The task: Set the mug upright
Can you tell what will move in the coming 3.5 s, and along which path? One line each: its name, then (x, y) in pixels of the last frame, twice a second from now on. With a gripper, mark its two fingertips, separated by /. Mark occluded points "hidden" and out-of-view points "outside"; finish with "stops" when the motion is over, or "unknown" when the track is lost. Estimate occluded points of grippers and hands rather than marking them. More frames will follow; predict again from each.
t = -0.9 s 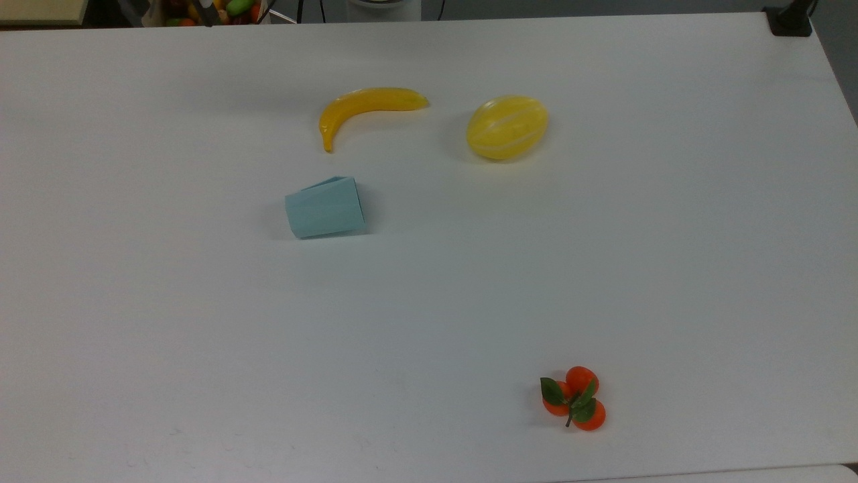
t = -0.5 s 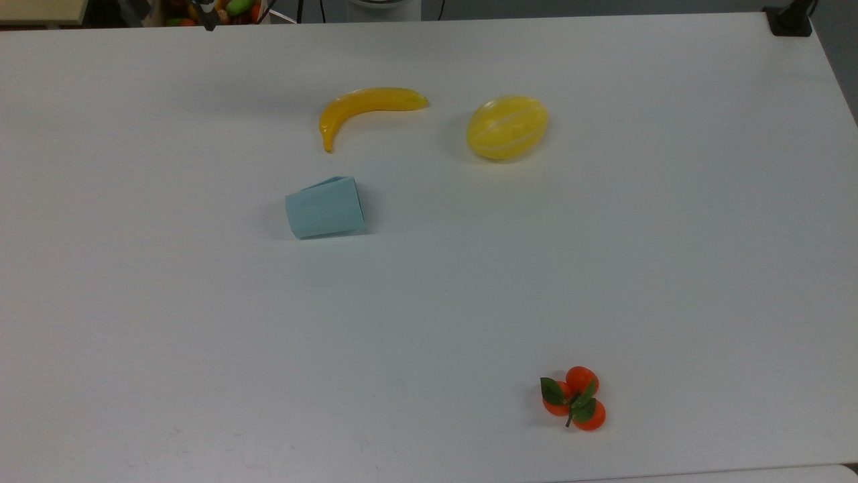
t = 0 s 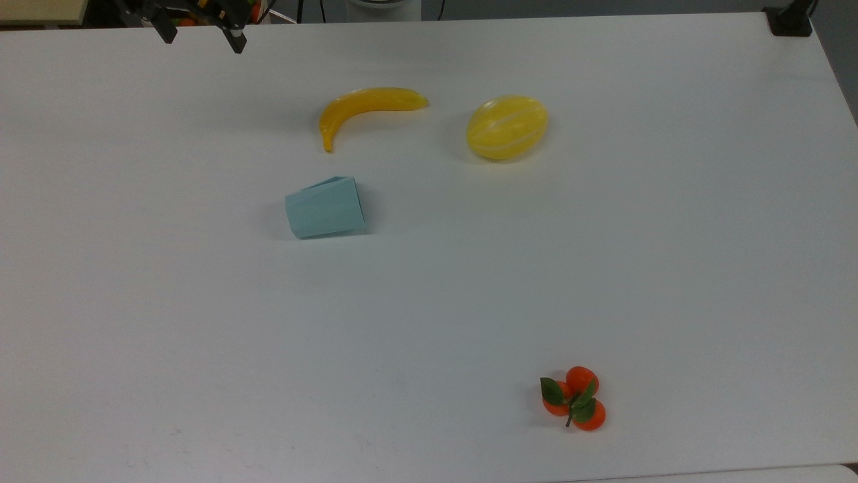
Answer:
gripper: (176, 42)/(239, 51) (217, 58)/(285, 62) (303, 122)/(371, 130) (331, 173)/(386, 181) (323, 198)/(369, 205) (314, 206)/(326, 209) (316, 210)/(319, 211) (278, 198)/(307, 206)

